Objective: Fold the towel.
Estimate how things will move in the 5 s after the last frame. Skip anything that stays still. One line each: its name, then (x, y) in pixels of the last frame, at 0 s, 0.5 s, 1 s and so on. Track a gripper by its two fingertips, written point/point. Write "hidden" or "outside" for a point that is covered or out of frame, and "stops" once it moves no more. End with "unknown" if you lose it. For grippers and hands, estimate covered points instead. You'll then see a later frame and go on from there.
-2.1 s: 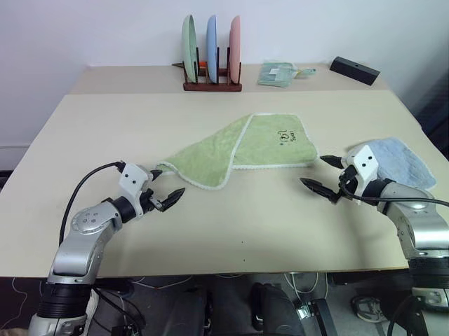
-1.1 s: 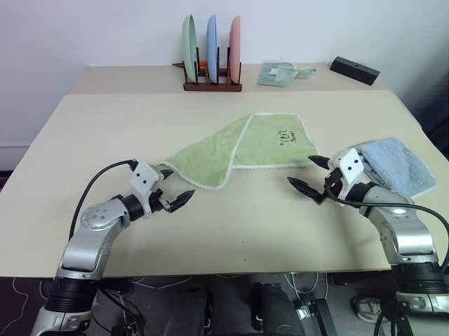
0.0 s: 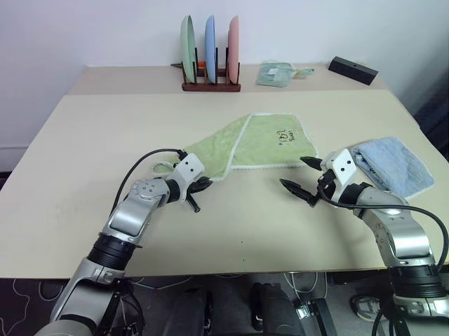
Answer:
green towel: (241, 148) (230, 162) (205, 203) (202, 200) (200, 200) (228, 174) (223, 170) (217, 175) (219, 185) (216, 182) (213, 179)
left gripper: (209, 178)/(213, 181) (203, 202)/(207, 207) (148, 253)/(151, 259) (154, 245)/(156, 251) (152, 247)/(154, 253) (144, 200)/(147, 202) (133, 184)/(136, 187) (128, 209)/(131, 212) (123, 210)/(130, 215) (115, 188)/(127, 193) (106, 165)/(123, 171)
right gripper: (300, 158)/(279, 179) (304, 153)/(284, 176) (300, 136)/(286, 165) (275, 134)/(276, 162) (269, 144)/(272, 146) (295, 141)/(298, 144) (304, 153)/(307, 156) (313, 174)/(316, 178) (320, 176)/(321, 185) (315, 145)/(312, 162) (310, 115)/(304, 140)

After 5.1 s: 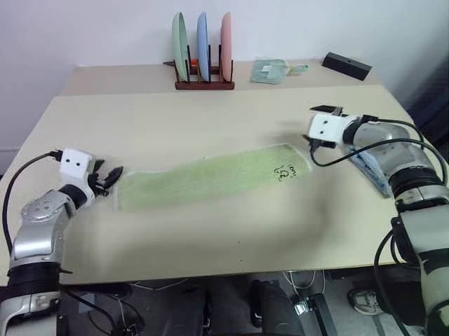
green towel: (213, 178) (214, 177) (216, 175) (237, 174) (258, 173) (252, 177) (246, 179) (246, 179) (246, 179) (246, 179) (232, 178)
left gripper: (105, 160)/(123, 167) (156, 169)/(171, 184) (217, 186)/(225, 209) (216, 183)/(225, 204) (214, 180)/(224, 200) (212, 180)/(223, 199) (209, 185)/(220, 203) (205, 195)/(217, 211) (199, 208)/(214, 221) (192, 201)/(202, 199) (176, 190)/(183, 184)
right gripper: (309, 108)/(302, 135) (305, 136)/(297, 152) (291, 166)/(290, 169) (313, 157)/(313, 161) (334, 148)/(335, 152) (300, 161)/(301, 166) (273, 176)/(272, 181) (286, 151)/(284, 155) (278, 165)/(274, 170) (276, 147)/(264, 165) (274, 151)/(260, 172)

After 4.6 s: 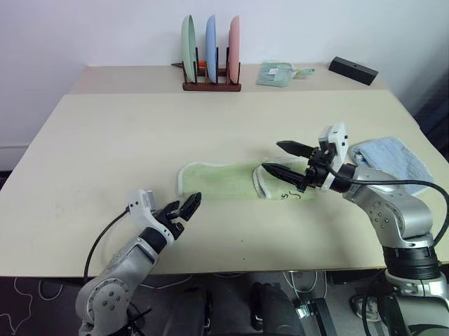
green towel: (246, 179) (229, 178) (212, 177) (220, 177) (238, 178) (237, 179) (237, 181) (237, 181) (237, 181) (246, 183) (178, 161)
left gripper: (191, 199)/(200, 192) (173, 187)/(179, 182) (155, 176)/(157, 171) (198, 177)/(200, 176) (262, 189)/(265, 191) (243, 175)/(246, 177) (224, 160)/(226, 162) (219, 171)/(220, 171) (213, 173)/(214, 171) (224, 182)/(225, 179) (165, 166)/(164, 162)
right gripper: (276, 143)/(262, 164) (274, 152)/(260, 175) (272, 162)/(258, 185) (278, 163)/(263, 185) (290, 160)/(272, 179) (270, 161)/(261, 172) (250, 162)/(249, 165) (257, 165)/(251, 177) (272, 161)/(259, 183) (284, 168)/(269, 194) (290, 169)/(273, 194)

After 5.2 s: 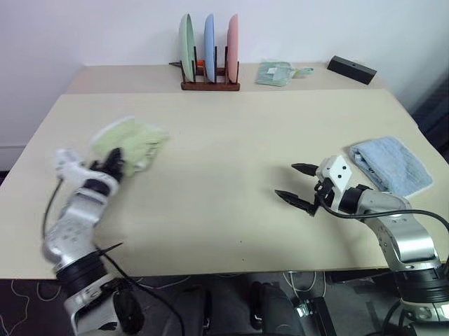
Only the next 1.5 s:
green towel: (130, 145) (83, 175) stops
left gripper: (121, 152)/(118, 148) (85, 184)/(83, 180) (151, 198)/(153, 193) (170, 165)/(191, 177)
right gripper: (291, 165)/(274, 190) (281, 161)/(267, 187) (281, 161)/(266, 187) (296, 153)/(278, 176)

